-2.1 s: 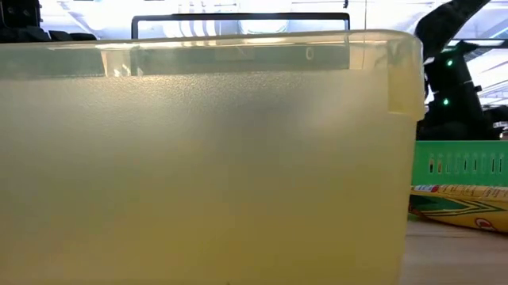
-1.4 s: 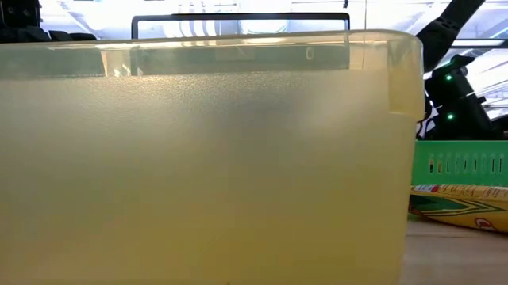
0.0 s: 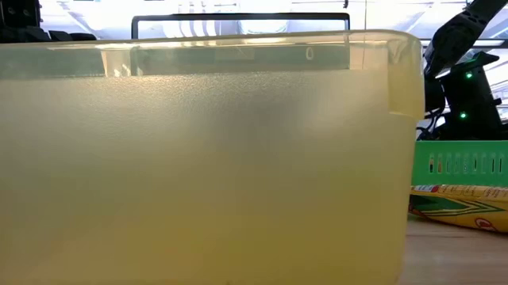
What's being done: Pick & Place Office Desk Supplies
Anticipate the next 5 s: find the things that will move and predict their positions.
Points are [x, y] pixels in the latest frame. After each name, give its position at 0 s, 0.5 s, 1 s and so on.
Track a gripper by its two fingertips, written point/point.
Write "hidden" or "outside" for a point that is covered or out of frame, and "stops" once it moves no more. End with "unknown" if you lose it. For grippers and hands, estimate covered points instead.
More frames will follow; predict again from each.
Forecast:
orange and white cable: hidden hidden hidden [413, 142] [400, 118] [400, 112] [422, 140] [437, 170] [437, 181] stops
robot's right gripper: [503, 190]/[503, 190] [494, 184]/[494, 184] [454, 159]/[454, 159] [417, 129]/[418, 129] [390, 92]/[390, 92] [391, 89]/[391, 89] [413, 117]/[413, 117] [430, 165]/[430, 165] [431, 173]/[430, 174] [420, 167]/[416, 172] [409, 139]/[406, 146]

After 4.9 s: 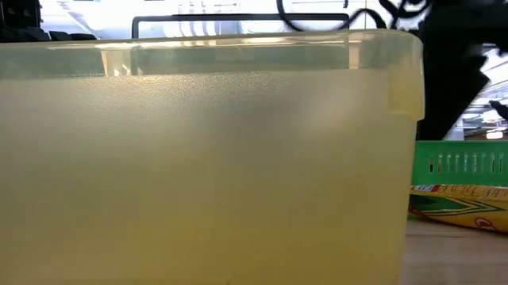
robot's right gripper: [417, 158]/[413, 163] [419, 96]/[419, 102] [409, 106]/[413, 107] [395, 138]/[400, 139] [407, 164]/[412, 164] [407, 172]/[412, 172] [410, 183]/[415, 183] [408, 191]/[412, 190] [408, 188]/[408, 188] [400, 178]/[400, 178] [384, 141]/[384, 141]

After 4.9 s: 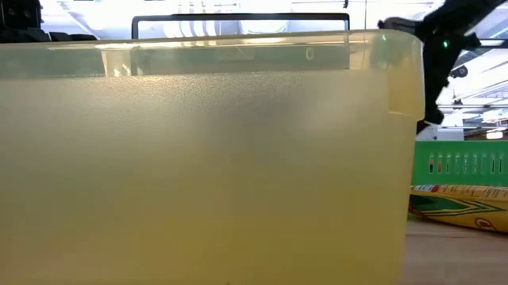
red and black wire: hidden hidden hidden [406, 75] [430, 98] [445, 135] [453, 153] [464, 171] [467, 176] stops
robot's right gripper: [391, 150]/[391, 150] [369, 111]/[369, 111] [365, 61]/[365, 61] [403, 20]/[403, 20] [427, 48]/[427, 48] [441, 117]/[441, 117] [451, 130]/[451, 130] [446, 132]/[437, 137] [397, 90]/[390, 99] [374, 87]/[377, 90] [363, 116]/[366, 119]

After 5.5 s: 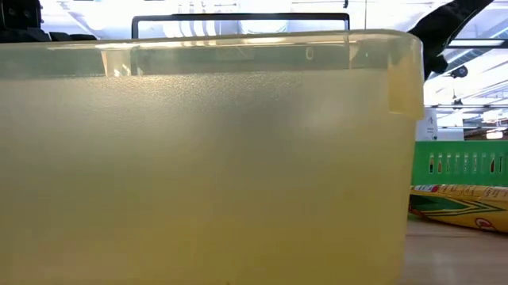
green cable: hidden hidden hidden hidden hidden hidden hidden [403, 117] [420, 151] [434, 162] hidden
robot's right gripper: [363, 157]/[362, 158] [361, 177]/[359, 178] [363, 186]/[361, 187] [362, 186]/[361, 186] [361, 186]/[361, 186] [358, 177]/[358, 177] [349, 117]/[349, 117] [372, 103]/[372, 103] [404, 147]/[404, 147] [419, 185]/[419, 185] [415, 178]/[409, 180]

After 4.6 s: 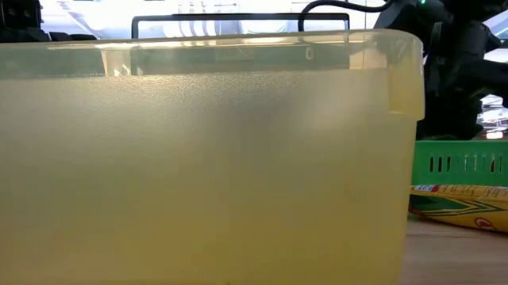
robot's right gripper: [418, 183]/[418, 183] [414, 175]/[406, 178] [410, 143]/[399, 151] [376, 106]/[371, 112] [355, 121]/[358, 124] [361, 149]/[366, 151] [359, 181]/[364, 181] [355, 183]/[361, 183] [362, 188]/[368, 187] [364, 188]/[365, 188] [359, 181]/[359, 181]

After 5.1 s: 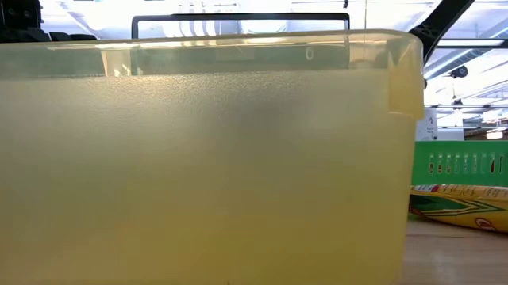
gray cable: hidden hidden hidden hidden [423, 119] [446, 165] [446, 170] stops
robot's right gripper: [359, 178]/[359, 178] [356, 151]/[357, 151] [358, 104]/[358, 104] [391, 82]/[391, 82] [426, 103]/[426, 103] [445, 165]/[445, 165] [439, 160]/[439, 161] [435, 153]/[427, 157] [432, 144]/[418, 153] [378, 110]/[376, 114] [353, 108]/[355, 109]

